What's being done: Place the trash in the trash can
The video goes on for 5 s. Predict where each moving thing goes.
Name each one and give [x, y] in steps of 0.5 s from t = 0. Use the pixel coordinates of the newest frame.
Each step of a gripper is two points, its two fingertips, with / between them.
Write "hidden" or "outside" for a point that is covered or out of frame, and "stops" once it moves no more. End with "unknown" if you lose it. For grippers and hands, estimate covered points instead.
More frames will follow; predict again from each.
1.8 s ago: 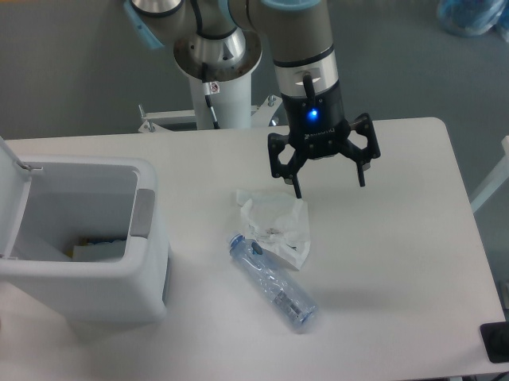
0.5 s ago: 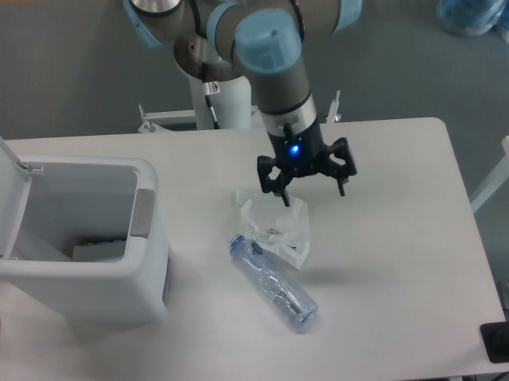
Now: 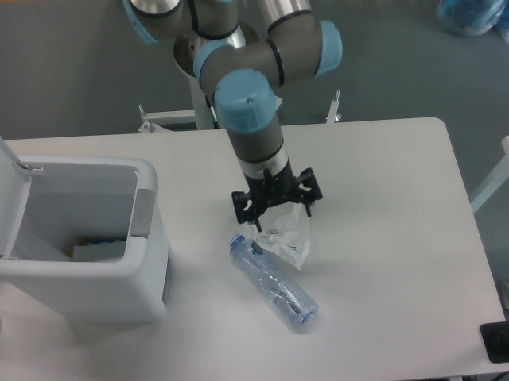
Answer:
white plastic wrapper: [276, 225] [276, 225] [276, 225] [278, 227] [279, 229] [279, 232] [293, 228] [290, 223] [248, 201] [171, 168] [101, 185]
gripper: [305, 213]/[261, 227] [283, 226]/[240, 243] [271, 231]/[231, 248] [271, 231]/[233, 246] [251, 237]/[249, 237] [250, 235]/[250, 235] [276, 215]/[276, 215] [280, 210]/[280, 210] [229, 165]/[229, 165] [146, 105]/[146, 105] [60, 113]/[60, 113]

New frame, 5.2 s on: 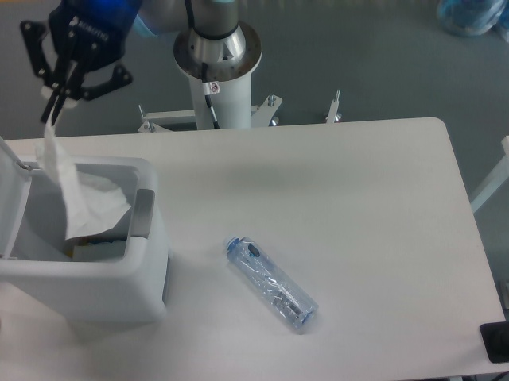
white plastic wrapper: [82, 196] [64, 219] [75, 233] [86, 247] [91, 253] stops
gripper: [44, 121]/[44, 121] [29, 158]/[29, 158] [49, 178]/[49, 178] [93, 187]/[42, 166] [172, 173]/[108, 157] [293, 169]/[238, 175] [319, 209]/[275, 225] [340, 249]/[302, 271] [340, 277]/[302, 298] [334, 291]/[297, 311] [330, 297]/[292, 318]

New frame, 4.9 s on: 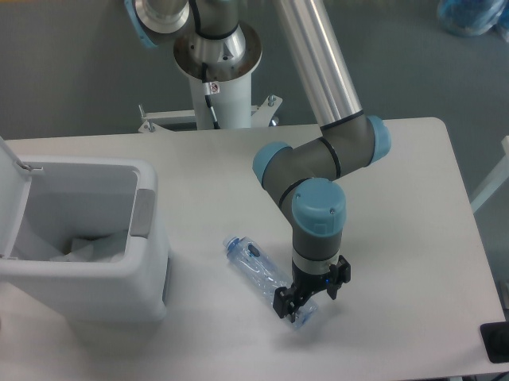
clear plastic bottle: [272, 283] [272, 283] [272, 283] [272, 282] [272, 282] [274, 279] [274, 278] [277, 276] [285, 266] [292, 235] [264, 198]
gripper: [331, 296]/[293, 317] [327, 297]/[290, 318] [325, 301]/[287, 321] [323, 301]/[288, 321] [321, 303]/[290, 320] [317, 304]/[291, 319] [314, 305]/[289, 319] [322, 303]/[294, 317] [334, 290]/[304, 305] [351, 243]/[312, 260] [333, 175]/[281, 192]

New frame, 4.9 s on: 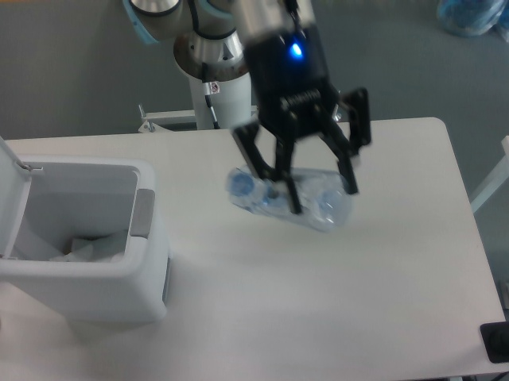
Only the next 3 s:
clear plastic bottle: [289, 198] [177, 199] [64, 200] [69, 215] [89, 224] [108, 233] [115, 248]
gripper: [351, 187]/[301, 204] [201, 183]/[140, 190] [91, 212]/[33, 212] [90, 234]/[36, 233] [95, 244]/[42, 242] [102, 229]/[28, 226] [282, 207]/[215, 225]

